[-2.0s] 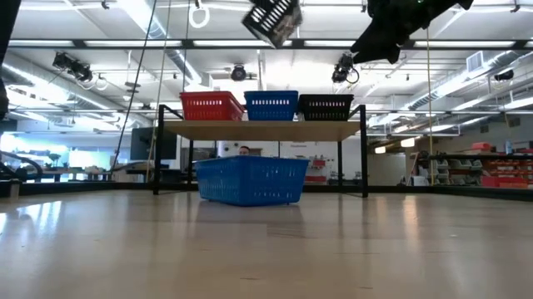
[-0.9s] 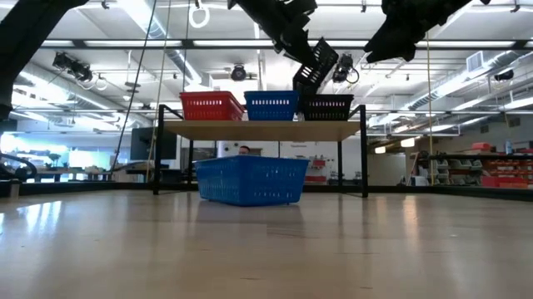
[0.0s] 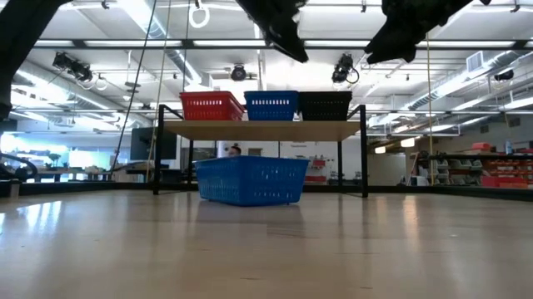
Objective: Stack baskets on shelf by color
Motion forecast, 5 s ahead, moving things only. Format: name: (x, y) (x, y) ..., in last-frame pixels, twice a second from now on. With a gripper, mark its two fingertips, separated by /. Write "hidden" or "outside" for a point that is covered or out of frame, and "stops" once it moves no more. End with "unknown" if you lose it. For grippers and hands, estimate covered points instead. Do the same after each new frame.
blue plastic basket: (251, 180) (251, 180) (251, 180) (250, 180) (247, 168) (250, 103) (257, 56) (260, 58) (266, 69) (270, 80) (267, 90)
robot's left gripper: (305, 60)/(307, 59) (280, 64)/(284, 57) (261, 123)/(275, 116) (258, 165)/(276, 166) (260, 187)/(261, 187) (257, 79)/(257, 79) (260, 47)/(260, 47) (254, 52)/(254, 52) (266, 61)/(266, 61) (273, 79)/(273, 79) (261, 88)/(261, 88)
robot's right gripper: (364, 51)/(366, 62) (365, 57)/(367, 67) (372, 66)/(372, 76) (391, 68)/(391, 77) (391, 60)/(391, 69) (391, 59)/(390, 68) (388, 53)/(388, 62) (380, 42)/(380, 51) (373, 34)/(376, 39) (371, 45)/(376, 49) (370, 49)/(375, 52)

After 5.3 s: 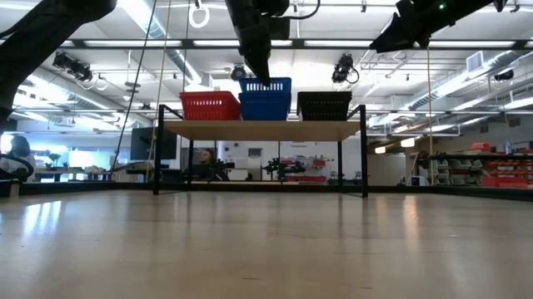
robot's left gripper: (267, 87)/(267, 86) (271, 87)/(272, 85) (274, 90)/(274, 89) (274, 82)/(274, 81) (250, 71)/(250, 67) (248, 39)/(247, 29) (149, 46)/(145, 36) outside outside outside outside
robot's right gripper: (369, 48)/(375, 52) (369, 48)/(374, 51) (369, 48)/(374, 51) (369, 48)/(374, 51) (369, 48)/(374, 51) (368, 55)/(374, 58) (372, 63)/(376, 69) (373, 70)/(377, 77) (374, 66)/(375, 76) (375, 72)/(375, 82) (368, 62)/(368, 73)

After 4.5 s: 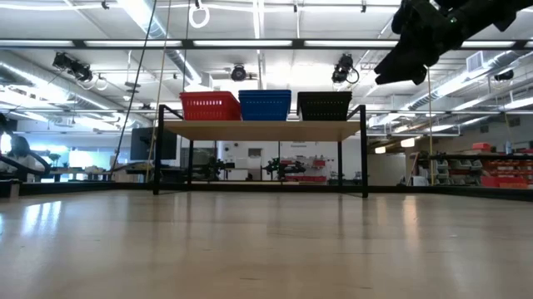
red plastic basket: hidden hidden (70, 111) (164, 59) (194, 60) (208, 73) (213, 79) (212, 97) (211, 102) stops
robot's left gripper: outside outside (49, 126)/(49, 126) (172, 55)/(172, 55) (189, 72)/(189, 72) (208, 82)/(207, 82) (211, 86)/(210, 86) (214, 86)/(211, 86) (213, 83)/(211, 83) (219, 81)/(219, 83) (226, 82)/(226, 84)
robot's right gripper: (375, 72)/(375, 82) (368, 62)/(368, 73) (369, 63)/(368, 73) (369, 63)/(368, 73) (369, 63)/(368, 73) (365, 66)/(366, 72) (366, 68)/(368, 76) stops

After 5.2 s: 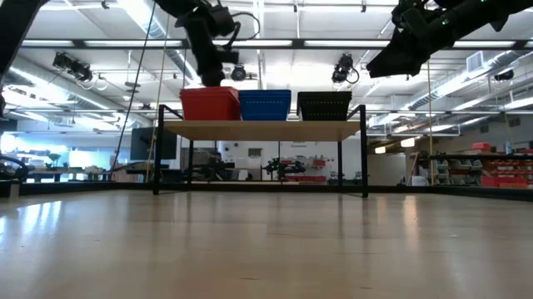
robot's left gripper: (220, 97)/(221, 99) (219, 94)/(219, 95) (225, 77)/(225, 77) (222, 26)/(222, 25) (188, 34)/(188, 34) (177, 41)/(177, 41) (176, 55)/(176, 55) (181, 57)/(182, 56) (199, 65)/(200, 64) (214, 85)/(215, 85) (216, 83)/(218, 83)
robot's right gripper: (366, 69)/(368, 76) (366, 69)/(368, 76) (364, 67)/(367, 73) (370, 37)/(369, 48) (368, 52)/(367, 66) (368, 53)/(368, 67) (352, 57)/(356, 66) (281, 50)/(285, 56) (258, 77)/(261, 79) (266, 92)/(269, 92) (270, 104)/(271, 104)

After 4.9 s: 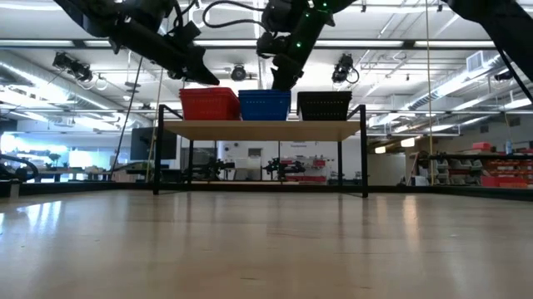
robot's left gripper: (217, 83)/(219, 83) (208, 90)/(210, 90) (214, 101)/(216, 102) (214, 99)/(216, 98) (205, 101)/(206, 101) (204, 63)/(205, 62) (197, 90)/(193, 92) (197, 97)/(195, 99) (197, 97)/(196, 98) (198, 96)/(196, 96) (190, 98)/(188, 99)
robot's right gripper: (269, 103)/(271, 104) (275, 105)/(275, 106) (270, 103)/(270, 103) (274, 102)/(273, 101) (273, 60)/(275, 60) (285, 66)/(285, 68) (293, 62)/(292, 65) (294, 63)/(294, 66) (297, 64)/(296, 67) stops

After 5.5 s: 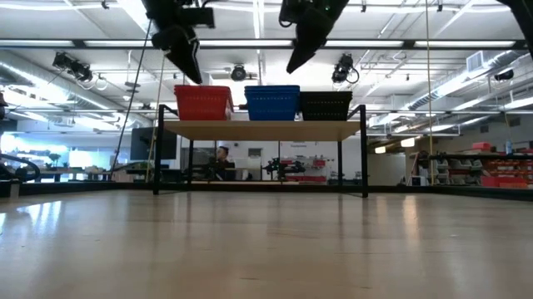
robot's left gripper: (200, 84)/(198, 84) (201, 76)/(200, 76) (197, 78)/(196, 79) (195, 79)/(194, 79) (195, 79)/(194, 79) (195, 79)/(194, 79) (195, 79)/(194, 79) (194, 80)/(193, 80) (195, 60)/(194, 59) (171, 39)/(171, 39) (147, 28)/(147, 28)
robot's right gripper: (288, 67)/(287, 71) (271, 82)/(270, 86) (266, 94)/(266, 96) (263, 92)/(262, 94) (261, 90)/(260, 91) (258, 88)/(257, 88) (256, 87)/(256, 88) (256, 86)/(256, 89) (279, 53)/(280, 58) (328, 45)/(328, 55) (376, 50)/(376, 62)

